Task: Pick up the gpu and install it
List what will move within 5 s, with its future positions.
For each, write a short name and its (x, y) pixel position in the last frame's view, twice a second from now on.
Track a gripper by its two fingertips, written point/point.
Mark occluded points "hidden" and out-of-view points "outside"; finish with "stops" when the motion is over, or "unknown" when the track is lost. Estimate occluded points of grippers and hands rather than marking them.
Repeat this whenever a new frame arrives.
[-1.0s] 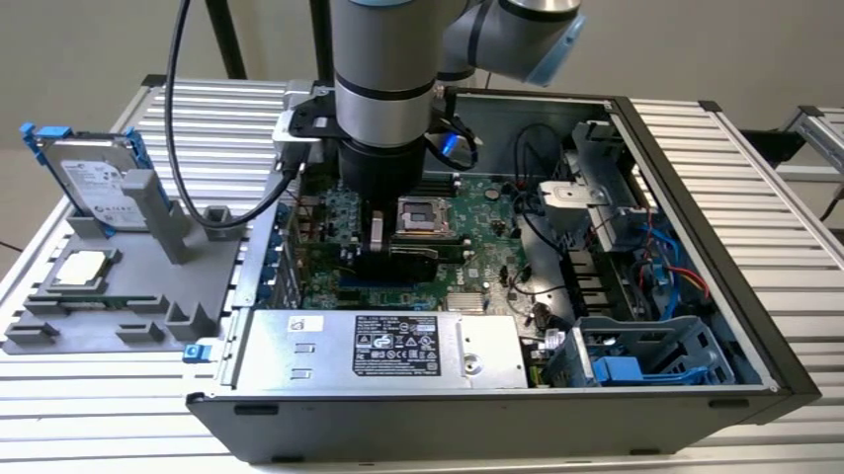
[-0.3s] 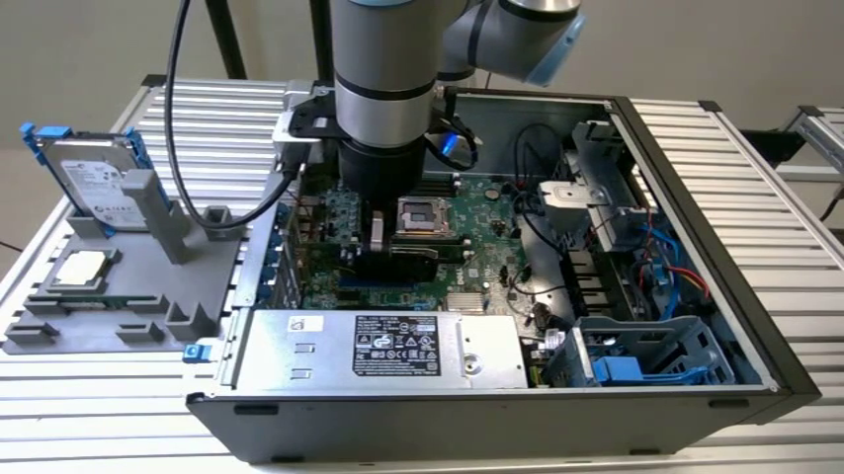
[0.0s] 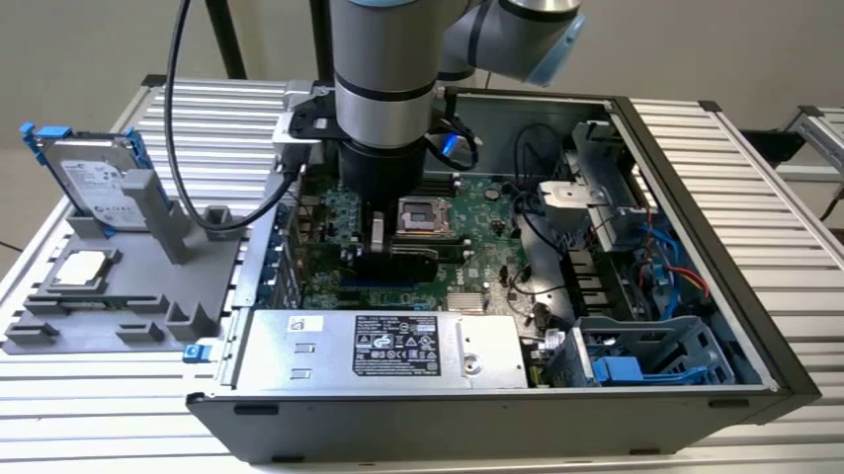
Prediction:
gripper: (379, 261)/(379, 261) (380, 262)/(380, 262) (380, 262)/(380, 262) (380, 262)/(380, 262) (380, 263)/(380, 263) (380, 263)/(380, 263) (380, 265)/(380, 265) (380, 267)/(380, 267) (380, 267)/(380, 267) (382, 232)/(379, 292) (382, 228)/(379, 288)

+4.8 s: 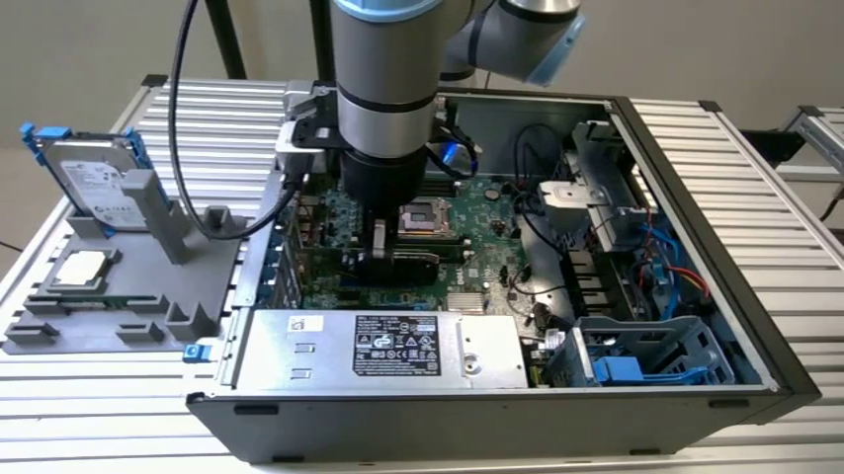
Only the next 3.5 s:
gripper: (382, 231)/(379, 291) (382, 220)/(379, 281) (382, 212)/(379, 273) (381, 248)/(381, 248) stops

